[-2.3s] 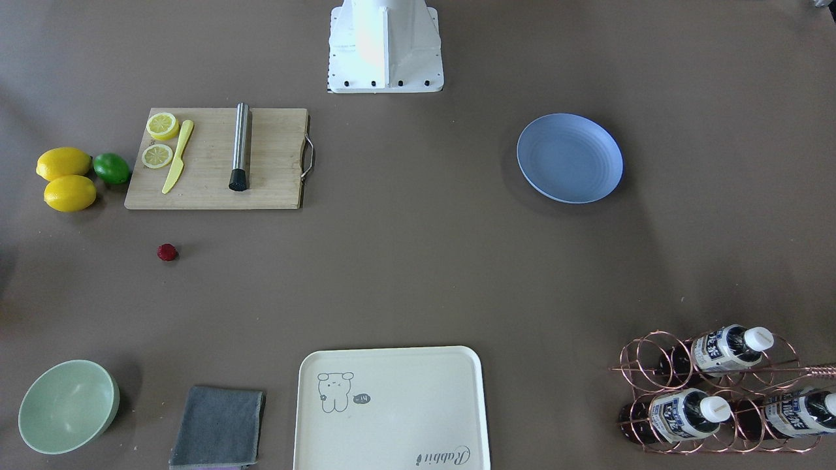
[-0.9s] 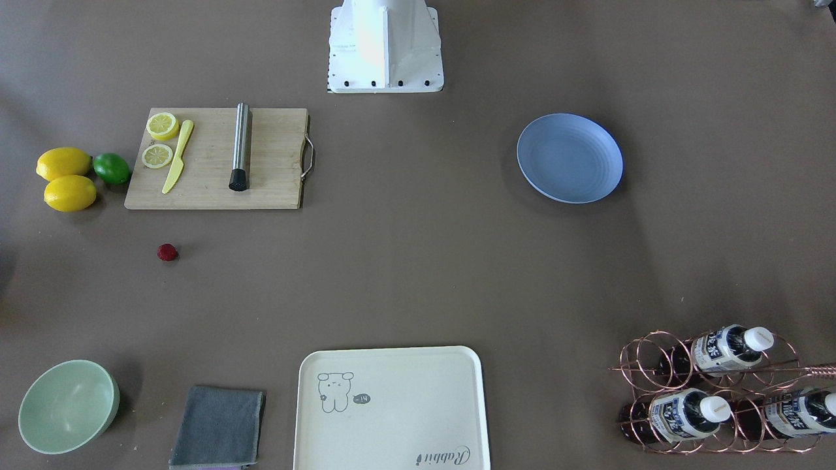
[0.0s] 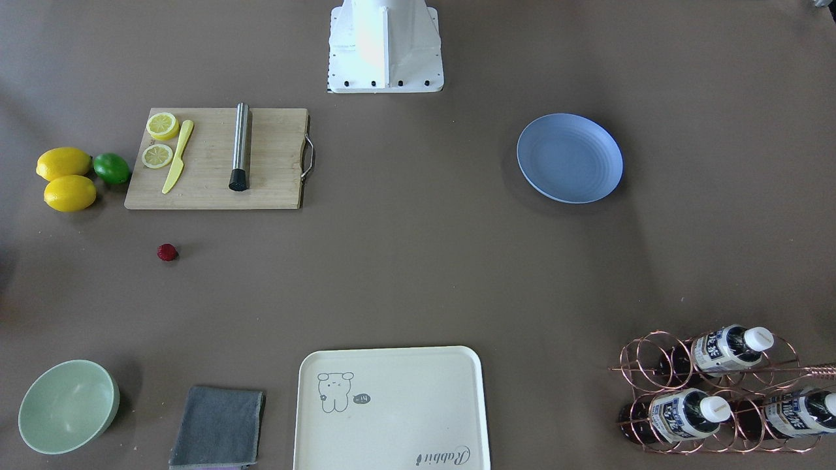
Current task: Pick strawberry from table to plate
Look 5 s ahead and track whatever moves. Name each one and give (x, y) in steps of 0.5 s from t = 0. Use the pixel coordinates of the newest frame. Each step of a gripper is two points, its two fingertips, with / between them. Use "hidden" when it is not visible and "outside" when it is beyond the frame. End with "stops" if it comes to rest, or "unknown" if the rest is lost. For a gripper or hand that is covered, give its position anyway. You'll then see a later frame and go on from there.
blue plate: (570, 158) (570, 158) (570, 158) (570, 158) (570, 158) (570, 158) (570, 158) (570, 158) (570, 158) (568, 157) (549, 163)
robot's left gripper: outside outside (815, 203)/(772, 180) (746, 188)/(710, 170) (709, 187)/(674, 172) (675, 182)/(642, 167) (646, 179)/(615, 164) (632, 176)/(610, 165) (624, 174)/(611, 168) (621, 175)/(612, 170) (608, 172)/(607, 172)

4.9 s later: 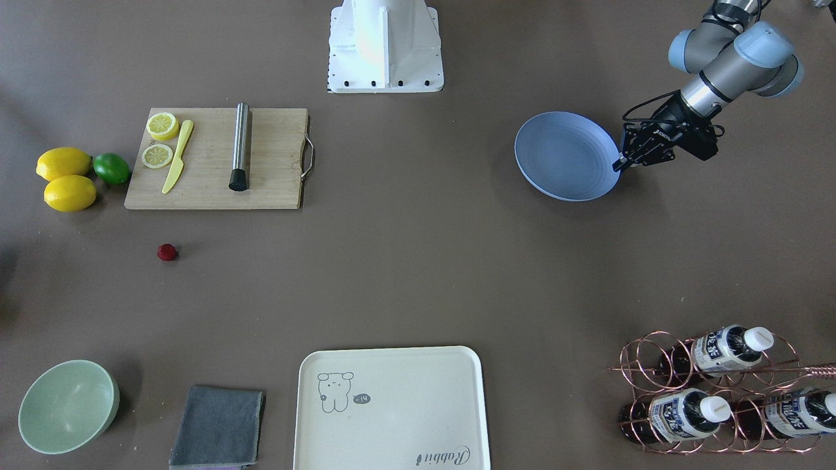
blue plate: (567, 155) (504, 183) (442, 211) (402, 228) (393, 231) (384, 233) stops
robot's left gripper: (614, 173)/(613, 172) (568, 190)/(566, 189) (498, 217)/(497, 216) (451, 245)/(450, 244) (442, 244)/(441, 243) (451, 242)/(427, 236) (527, 247)/(485, 235) (690, 245)/(645, 228) outside/(802, 200) outside outside
robot's right gripper: outside outside outside outside outside outside outside (40, 252)/outside (150, 264)/(102, 265) (189, 259)/(143, 259) (192, 257)/(147, 257)

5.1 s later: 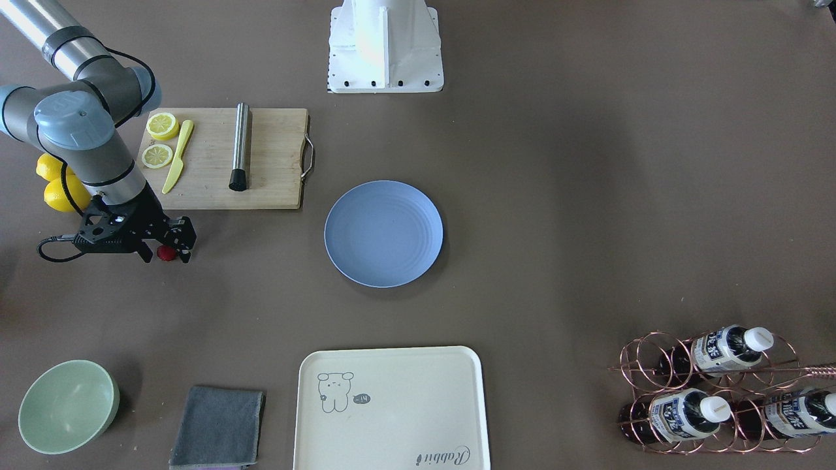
red strawberry: (167, 252) (207, 245) (246, 238) (307, 237) (346, 236) (361, 234) (377, 232) stops
robot's right gripper: (190, 258)/(149, 258) (183, 258)/(167, 258) (246, 248)/(230, 246) (318, 244)/(304, 239) (364, 240)/(351, 235) (380, 233)/(368, 228) (388, 240)/(375, 234) (387, 245)/(367, 235) (388, 242)/(350, 223) (316, 257)/(269, 238) (161, 256)/(102, 246)

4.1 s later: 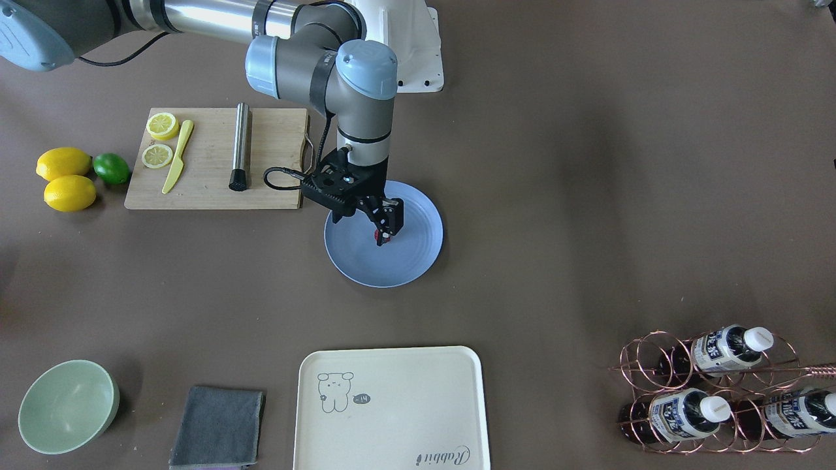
robot's right gripper: (380, 243)/(339, 222) (274, 262)/(224, 244) (116, 250)/(54, 243) outside outside outside stops

